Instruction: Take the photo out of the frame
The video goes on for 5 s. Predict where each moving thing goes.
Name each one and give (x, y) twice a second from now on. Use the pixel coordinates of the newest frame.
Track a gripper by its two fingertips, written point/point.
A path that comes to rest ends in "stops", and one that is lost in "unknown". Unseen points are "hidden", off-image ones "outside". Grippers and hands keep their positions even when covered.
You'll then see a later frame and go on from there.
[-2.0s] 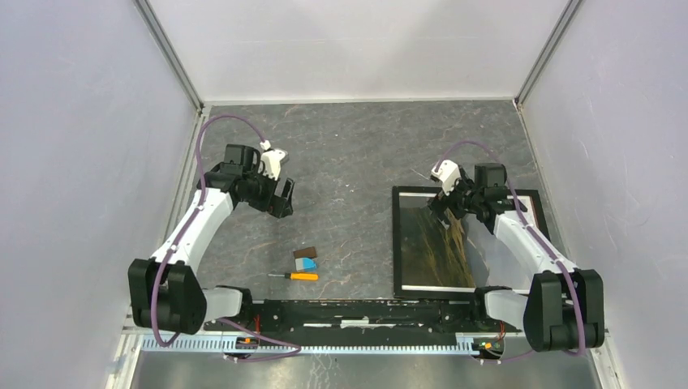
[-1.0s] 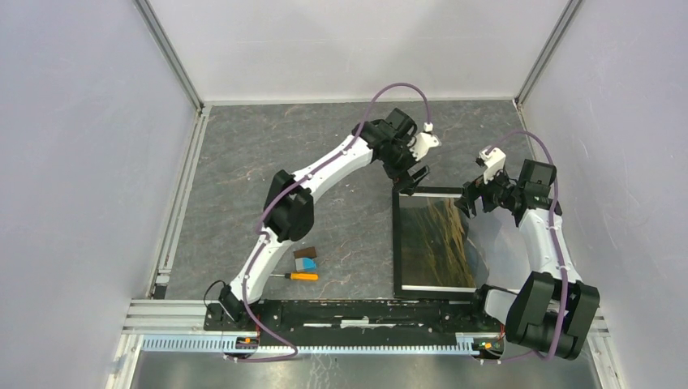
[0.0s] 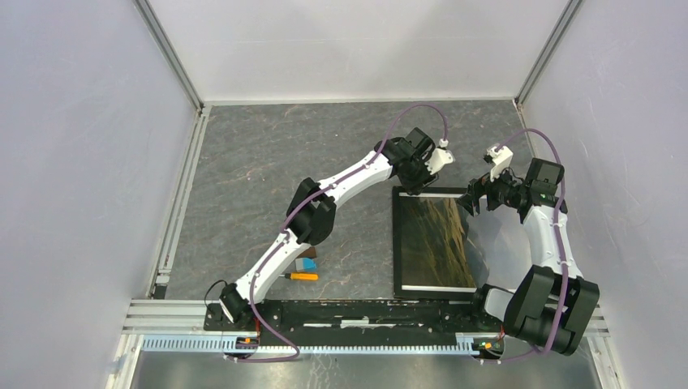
picture frame with landscape photo: (472, 241) (437, 211) (393, 186) (385, 188) (381, 189) (375, 183) stops
robot's left gripper: (413, 183)/(418, 193) (376, 177)/(379, 181) (315, 191)/(320, 193) (313, 179)/(334, 187) (317, 173)/(338, 180) (318, 193)/(337, 198) (311, 191)/(333, 198) (325, 176)/(341, 198) (370, 216)/(372, 244) (381, 226)/(381, 246) (382, 236)/(382, 242)
robot's right gripper: (457, 198)/(479, 183) (456, 200)/(477, 186) (458, 197)/(480, 185) (447, 199)/(468, 191) (427, 197)/(446, 191) (413, 172)/(430, 165) (410, 172)/(427, 165) (440, 167)/(465, 151) (442, 200)/(459, 198) (438, 203)/(452, 203) (434, 208)/(445, 209)

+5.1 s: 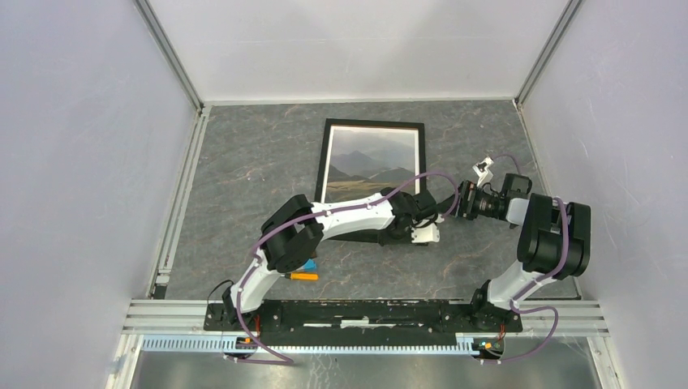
picture frame with landscape photo: (372, 181) (375, 182) (375, 185) (373, 186) (374, 186) (374, 186) (381, 185) (388, 170) (394, 157) (414, 126) (429, 113)
small brown block: (305, 253) (305, 253) (305, 253) (305, 253) (305, 253) (305, 253) (309, 247) (321, 244) (327, 241) stops
robot's left gripper: (382, 236)/(382, 242) (388, 233)/(389, 240) (390, 238)/(390, 244) (385, 242)/(385, 248) (387, 242)/(388, 248) (389, 233)/(389, 253) (368, 184)/(378, 211) (337, 173)/(353, 196) (329, 170)/(346, 190) (312, 162)/(332, 179) (299, 153)/(320, 169)
robot's right gripper: (433, 207)/(443, 209) (429, 209)/(435, 212) (420, 211)/(419, 218) (416, 213)/(414, 223) (415, 215)/(413, 224) (413, 221)/(412, 224) (420, 220)/(421, 223) (429, 198)/(431, 200) (433, 174)/(434, 177) (454, 126)/(457, 127) (467, 122)/(473, 118)

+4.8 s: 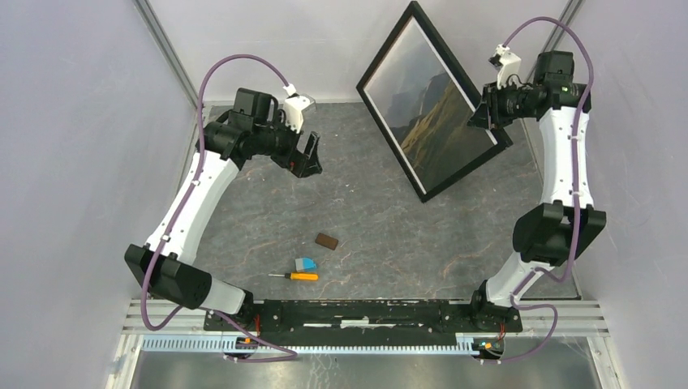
picture frame with landscape photo: (430, 106) (428, 126) (413, 160) (415, 186) (415, 187) (415, 187) (429, 193) (443, 201) (445, 205) (440, 205) (430, 205)
robot's left gripper: (300, 154)/(321, 169) (294, 152)/(316, 166) (294, 162)/(316, 174) (295, 167)/(317, 178) (299, 173)/(320, 183) (304, 163)/(325, 174) (301, 163)/(323, 174) (297, 162)/(320, 173) (295, 169)/(319, 180) (327, 183)/(349, 193) (338, 192)/(359, 198)
robot's right gripper: (468, 121)/(473, 118) (460, 140)/(465, 133) (451, 196)/(454, 189) (445, 246)/(450, 219) (443, 223)/(458, 198) (470, 208)/(492, 205) (489, 203)/(492, 203) (518, 210)/(522, 209) (515, 212)/(519, 211) (503, 207)/(507, 207) (494, 208)/(500, 207)

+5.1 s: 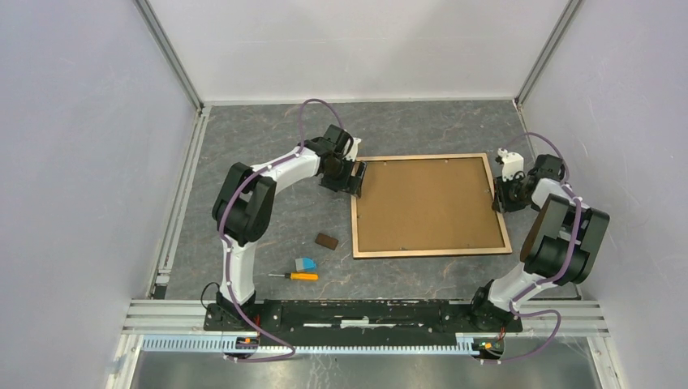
picture frame with landscape photo: (428, 205) (402, 208) (380, 206) stops
orange-handled screwdriver: (296, 276) (296, 276) (296, 276) (296, 276) (296, 276) (296, 276) (298, 278) (317, 264) (341, 241) (336, 176) (325, 143)
small brown block: (327, 241) (312, 241) (287, 236) (285, 236) hidden hidden hidden (285, 236) stops
robot's left gripper: (338, 190)/(359, 196) (327, 188)/(339, 191) (307, 181)/(323, 184) (297, 161)/(318, 178) (301, 261)/(297, 286) (316, 274)/(312, 296) (311, 272)/(308, 290) (305, 276)/(303, 284) (349, 247)/(349, 247) (333, 145)/(333, 145) (320, 129)/(320, 129)
robot's right gripper: (490, 209)/(497, 207) (465, 218)/(474, 214) (445, 219)/(453, 215) (443, 205)/(458, 198) (435, 185)/(452, 170) (432, 191)/(449, 178) (432, 193)/(449, 180) (433, 198)/(449, 185) (435, 177)/(450, 162) (392, 162)/(400, 142) (332, 168)/(336, 149)

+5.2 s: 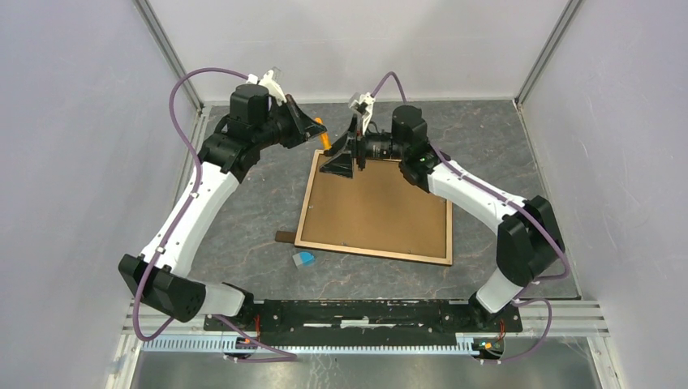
orange-handled screwdriver: (321, 132) (327, 153) (332, 173) (332, 182) (331, 185) (322, 187) (308, 190) (298, 193) (302, 197) (305, 200) (306, 202)
robot's left gripper: (323, 129)/(323, 129) (312, 145)/(335, 142) (320, 180)/(334, 183) (328, 186)/(334, 186) (329, 186)/(335, 187) (325, 188)/(327, 188) (295, 193)/(298, 195) (296, 191)/(299, 194) (304, 195)/(307, 198) stops
robot's right gripper: (321, 167)/(325, 153) (335, 172)/(335, 171) (343, 190)/(343, 187) (339, 197)/(340, 195) (338, 199)/(338, 196) (347, 206)/(349, 184) (384, 239)/(387, 218) (384, 251)/(386, 230) (385, 256)/(385, 233) (387, 261)/(387, 239) (387, 260)/(386, 239)

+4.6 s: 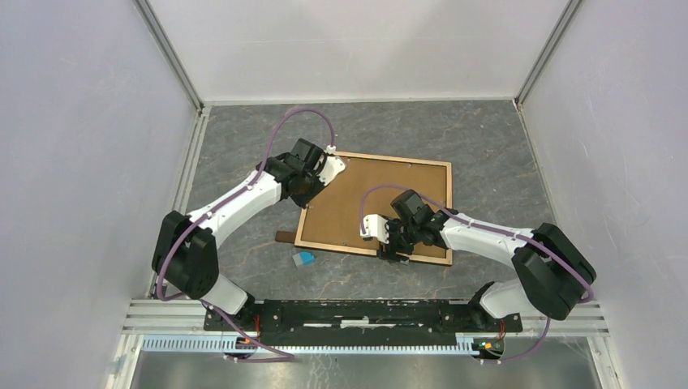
picture frame with landscape photo: (378, 205) (378, 205) (378, 205) (378, 205) (378, 205) (378, 203) (378, 203) (378, 203) (379, 201) (403, 194) (411, 202)
robot's right gripper: (387, 261)/(386, 239) (387, 260)/(386, 239) (387, 259)/(386, 239) (386, 259)/(386, 239) (386, 259)/(386, 239) (382, 224)/(385, 200) (364, 156)/(373, 133) (366, 166)/(375, 147) (374, 155)/(378, 150) (417, 146)/(421, 144) (440, 166)/(444, 166)

